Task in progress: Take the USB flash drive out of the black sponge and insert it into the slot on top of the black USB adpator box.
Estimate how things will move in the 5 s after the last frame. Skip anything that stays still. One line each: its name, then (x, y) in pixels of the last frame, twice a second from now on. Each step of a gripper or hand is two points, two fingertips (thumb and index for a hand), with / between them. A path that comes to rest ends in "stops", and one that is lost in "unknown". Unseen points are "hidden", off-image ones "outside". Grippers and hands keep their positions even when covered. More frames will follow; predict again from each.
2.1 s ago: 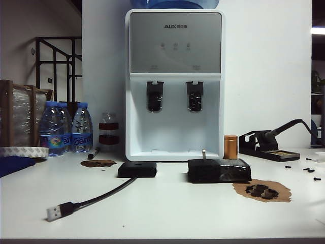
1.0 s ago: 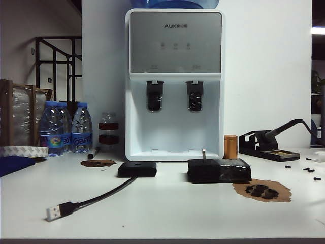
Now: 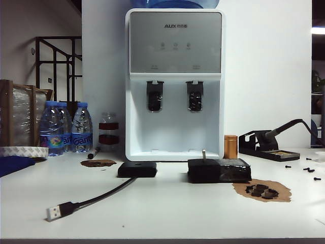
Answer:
robot's left gripper: outside outside outside (94, 60)/(94, 60) (129, 106)/(129, 106) (169, 116)/(169, 116) (178, 140)/(178, 140) (195, 138)/(195, 138) (194, 149)/(194, 149) (194, 157)/(194, 158) (189, 148)/(189, 148)
robot's right gripper: outside (195, 49)/(216, 53) (184, 94)/(205, 97) (183, 116)/(202, 119) (188, 115)/(206, 116) (190, 139)/(208, 139) (190, 138)/(208, 139) (196, 148)/(214, 149) (192, 155)/(209, 155) (208, 151)/(211, 151) (204, 151)/(207, 151)

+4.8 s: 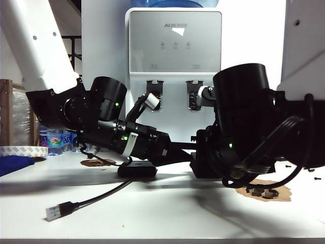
silver USB flash drive: hidden hidden hidden hidden hidden (157, 75) (143, 55) (127, 78) (137, 128) (137, 144) (139, 156)
black sponge block with tape: (221, 167) (215, 169) (211, 168) (209, 166) (218, 165) stops
robot's left gripper: (194, 157)/(194, 157) (192, 141)/(192, 141) (195, 153)/(195, 153) (197, 173)/(198, 173) (194, 154)/(194, 154) (153, 115)/(153, 115) (111, 91)/(111, 91) (37, 63)/(37, 63) outside outside (26, 58)/(26, 58)
robot's right gripper: (205, 151)/(209, 151) (201, 152)/(205, 153) (191, 151)/(194, 152) (188, 141)/(192, 141) (191, 80)/(194, 80) (149, 65)/(152, 65) (136, 42)/(136, 44) (118, 70)/(119, 72) (126, 124)/(127, 124) (123, 140)/(123, 139) (129, 156)/(130, 155)

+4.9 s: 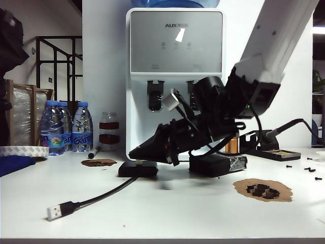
human hand: outside outside outside outside (10, 15)/(23, 5) (13, 22)/(27, 8) (13, 21)/(28, 13) (12, 18)/(26, 23) (13, 23)/(27, 29) stops
robot's left gripper: (22, 60)/(23, 60) (31, 66)/(31, 66) (33, 66)/(33, 66) (33, 66)/(33, 66) (32, 68)/(32, 68) (32, 67)/(32, 66) (54, 64)/(55, 64) (68, 78)/(68, 78) (73, 76)/(73, 76) stops
robot's right gripper: (130, 156)/(131, 155) (129, 153)/(130, 151) (129, 152)/(130, 151) (131, 154)/(131, 153) (129, 154)/(130, 153) (129, 155)/(130, 154) (131, 157)/(132, 156) (132, 157)/(132, 156) (127, 160)/(127, 160) (127, 163)/(127, 162) (127, 163)/(128, 163)

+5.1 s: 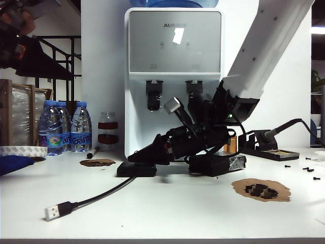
robot's left gripper: (73, 77)/(73, 77) (73, 77)/(73, 77) (59, 40)/(59, 40) outside outside outside outside outside outside outside outside
robot's right gripper: (127, 163)/(128, 163) (122, 173)/(127, 168) (120, 139)/(129, 137) (122, 91)/(127, 94) (166, 64)/(168, 64) (254, 28)/(256, 28) outside outside outside outside outside

